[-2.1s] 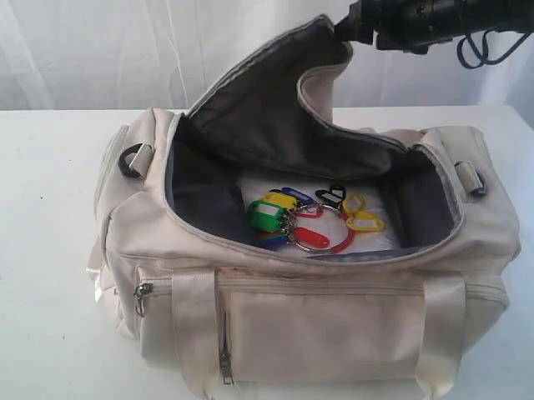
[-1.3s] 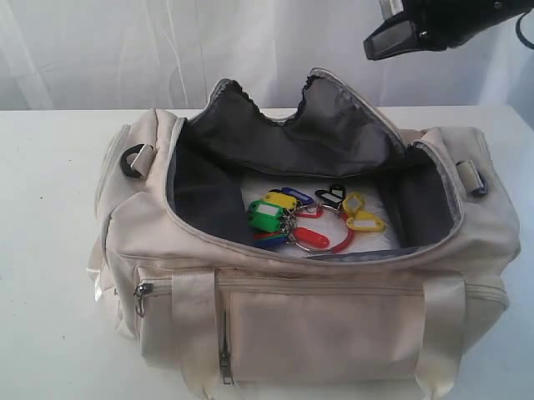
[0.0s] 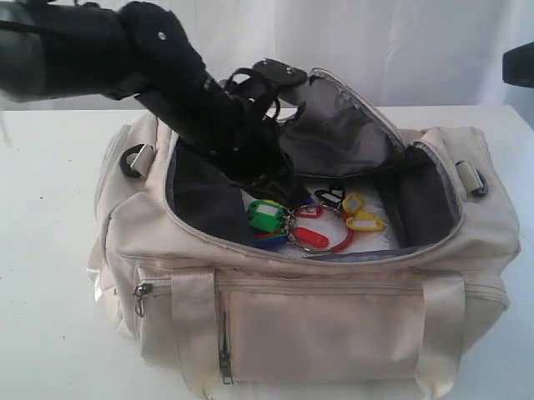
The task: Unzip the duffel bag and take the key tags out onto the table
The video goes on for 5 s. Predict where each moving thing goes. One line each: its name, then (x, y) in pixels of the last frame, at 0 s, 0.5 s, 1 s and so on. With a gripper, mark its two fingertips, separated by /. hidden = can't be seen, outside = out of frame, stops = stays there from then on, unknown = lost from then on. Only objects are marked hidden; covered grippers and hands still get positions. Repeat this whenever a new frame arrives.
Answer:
ring of colourful key tags: (314, 219) (314, 219) (311, 218) (310, 214) (300, 206) (217, 167) (116, 120) (31, 163) (51, 228) (72, 260) (73, 272)
robot's left gripper: (298, 199)/(301, 200) (277, 200)/(318, 226) (269, 197)/(315, 222) (286, 200)/(308, 210) (284, 183)/(301, 191) (271, 129)/(288, 137) (155, 47)/(173, 52) outside/(7, 97) (37, 183)/(55, 186) (65, 221)/(95, 225) (35, 203)/(77, 214)

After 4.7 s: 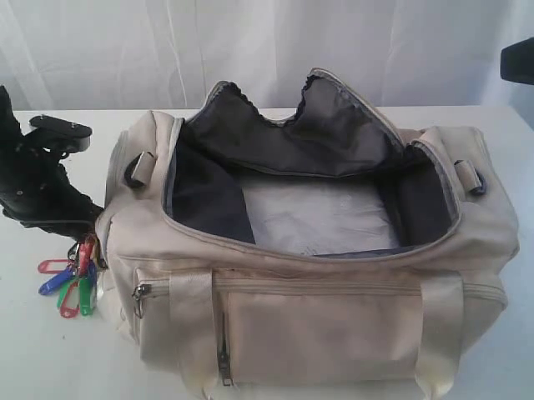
robot's left gripper: (54, 228)/(94, 235) (10, 171)/(56, 183) outside outside outside outside outside outside outside outside outside
robot's right gripper: (505, 62)/(505, 62) (505, 62)/(505, 62) (512, 42)/(512, 42) (512, 41)/(512, 41) (512, 41)/(512, 41) (514, 38)/(514, 38) stops

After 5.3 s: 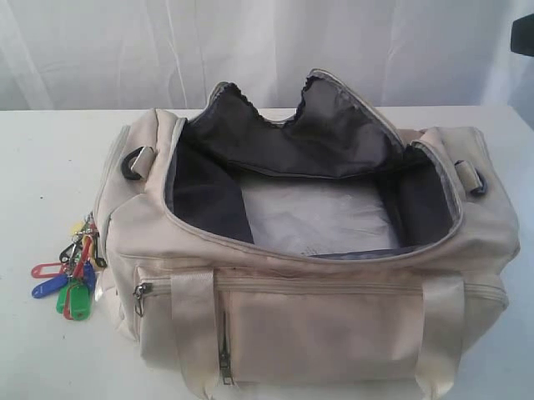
robot's right gripper: (515, 34)/(515, 34) (515, 34)/(515, 34) (515, 34)/(515, 34) (515, 35)/(515, 35) (515, 35)/(515, 35) (500, 28)/(500, 28) outside outside (531, 336)/(531, 336) outside outside

